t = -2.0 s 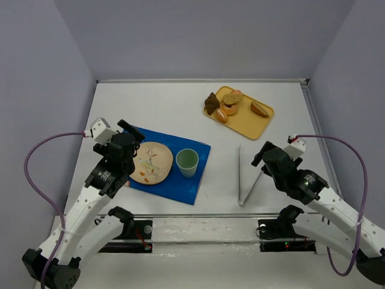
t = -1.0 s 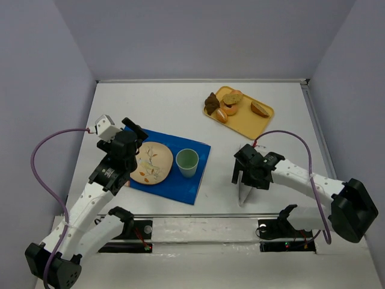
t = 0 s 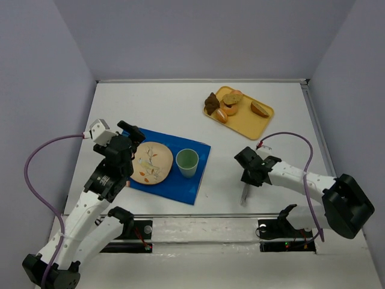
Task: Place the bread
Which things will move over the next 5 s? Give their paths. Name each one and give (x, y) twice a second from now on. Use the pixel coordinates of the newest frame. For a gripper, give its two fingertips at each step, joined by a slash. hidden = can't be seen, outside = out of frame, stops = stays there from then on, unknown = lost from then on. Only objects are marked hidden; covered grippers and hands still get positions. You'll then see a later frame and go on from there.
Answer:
metal tongs: (249, 176) (248, 146) (233, 128) (230, 124) (229, 117) (195, 129) (167, 157) (174, 150) (188, 124) (253, 109) (265, 108)
small oval bread roll: (221, 116) (221, 116) (221, 116) (221, 114) (219, 107) (170, 116) (144, 157) (148, 159) (151, 151) stops
robot's right gripper: (246, 179)/(251, 181) (245, 151)/(249, 152) (231, 133)/(239, 132) (228, 129)/(237, 126) (231, 127)/(237, 125) (198, 137)/(202, 132) (171, 164)/(175, 157) (169, 164)/(174, 155) (178, 141)/(184, 133) (257, 109)/(267, 108) (264, 113)/(273, 110)

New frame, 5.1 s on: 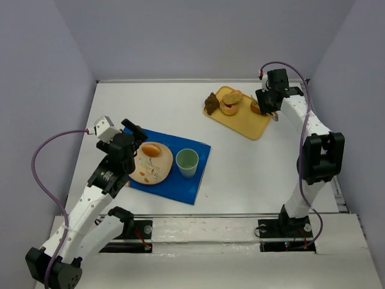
metal tongs: (265, 108) (262, 109) (263, 111) (257, 109) (219, 107) (170, 147) (157, 162) (162, 149) (193, 136) (238, 151) (246, 175)
brown-crusted bread wedge: (259, 108) (257, 108) (258, 108) (247, 101) (203, 94) (151, 142) (140, 164) (143, 170) stops
robot's left gripper: (121, 140)/(138, 127) (122, 140)/(139, 126) (123, 139)/(140, 126) (123, 139)/(140, 126) (122, 139)/(139, 126) (107, 152)/(120, 134) (104, 155)/(116, 136) (105, 152)/(118, 134) (113, 144)/(128, 129) (130, 134)/(148, 125) (143, 129)/(162, 124)
robot's right gripper: (264, 111)/(273, 109) (262, 112)/(271, 109) (265, 115)/(273, 110) (265, 115)/(269, 113) (210, 110)/(213, 106) (167, 156)/(169, 152) (159, 169)/(162, 161) (159, 165)/(163, 156) (194, 120)/(202, 115) (239, 159)/(247, 160) (239, 179)/(251, 182)

